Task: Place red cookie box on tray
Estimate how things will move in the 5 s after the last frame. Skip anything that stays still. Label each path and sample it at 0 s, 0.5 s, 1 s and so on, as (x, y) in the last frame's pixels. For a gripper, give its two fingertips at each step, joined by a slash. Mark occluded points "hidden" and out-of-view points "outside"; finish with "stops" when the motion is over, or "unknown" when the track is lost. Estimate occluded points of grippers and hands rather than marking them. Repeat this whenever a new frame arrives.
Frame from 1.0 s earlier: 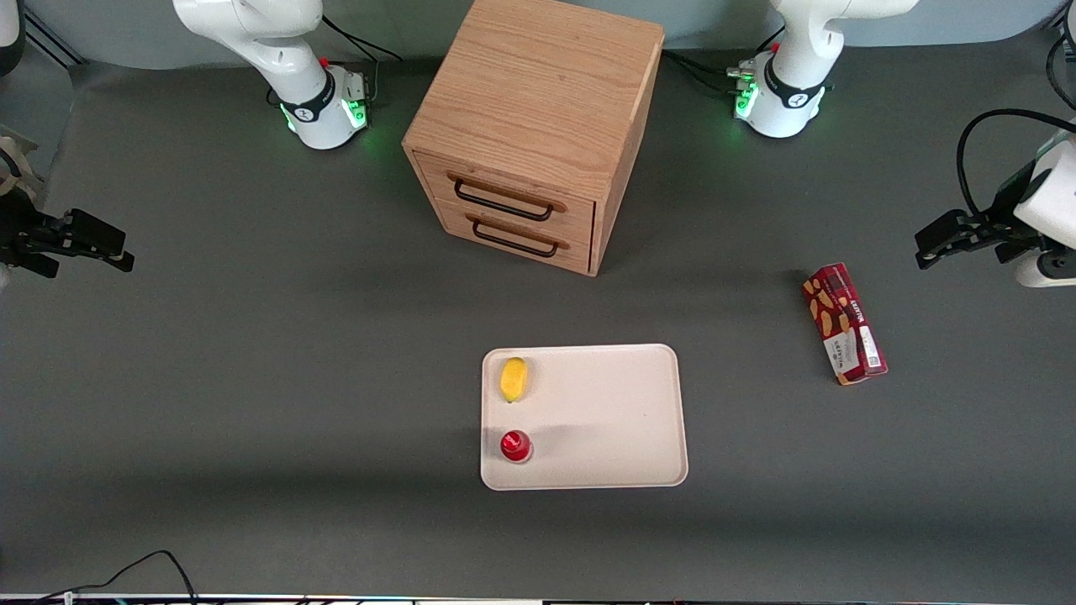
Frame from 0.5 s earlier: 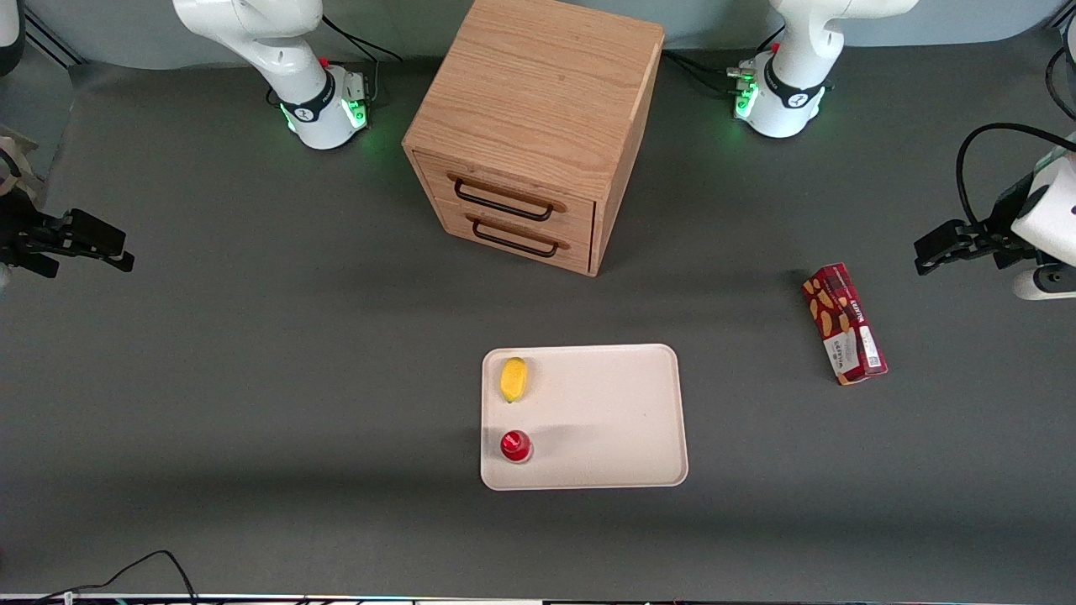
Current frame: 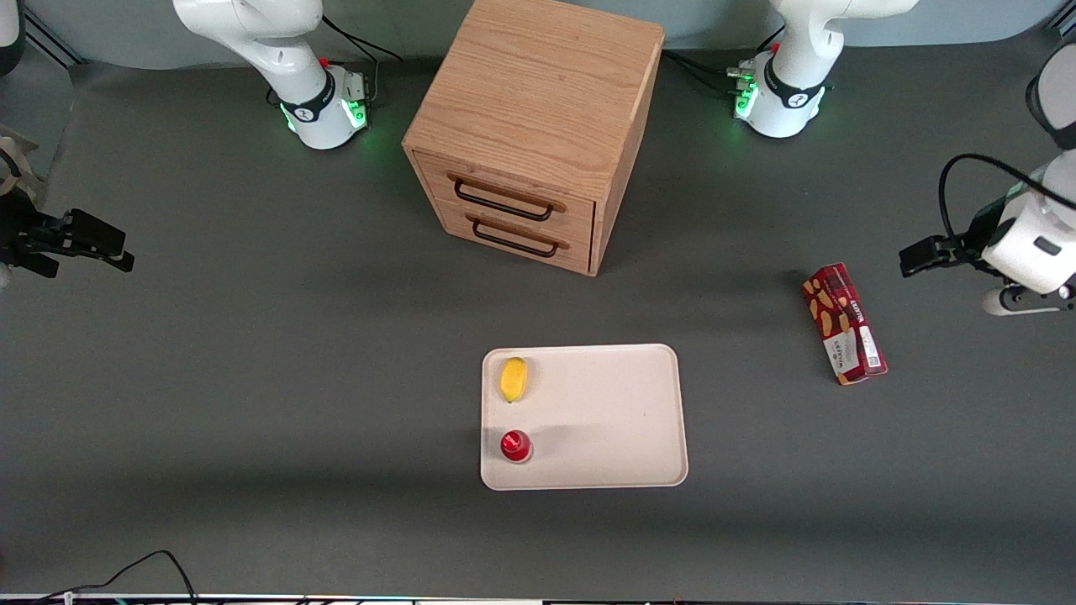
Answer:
red cookie box: (846, 324) (846, 324) (846, 324) (846, 325) (878, 293) (931, 238) (883, 235) (759, 323) (669, 397) (643, 399) (639, 399)
gripper: (904, 273)/(970, 265) (872, 317)/(922, 308) (843, 338)/(887, 327) (844, 343)/(867, 338) (866, 330)/(872, 329) (942, 253)/(950, 251) (897, 256)/(905, 254) (766, 354)/(773, 351) (674, 421)/(681, 417) (652, 421)/(659, 418) (642, 420)/(648, 417)

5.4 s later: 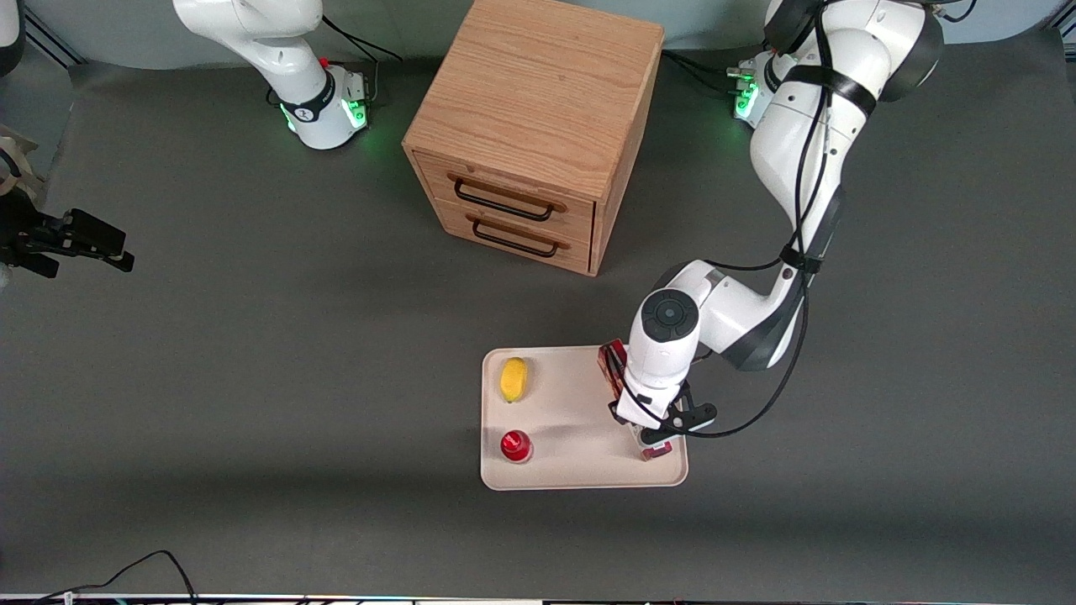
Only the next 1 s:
gripper: (633, 421)/(654, 412) (631, 419)/(675, 396) (695, 380)/(752, 359)

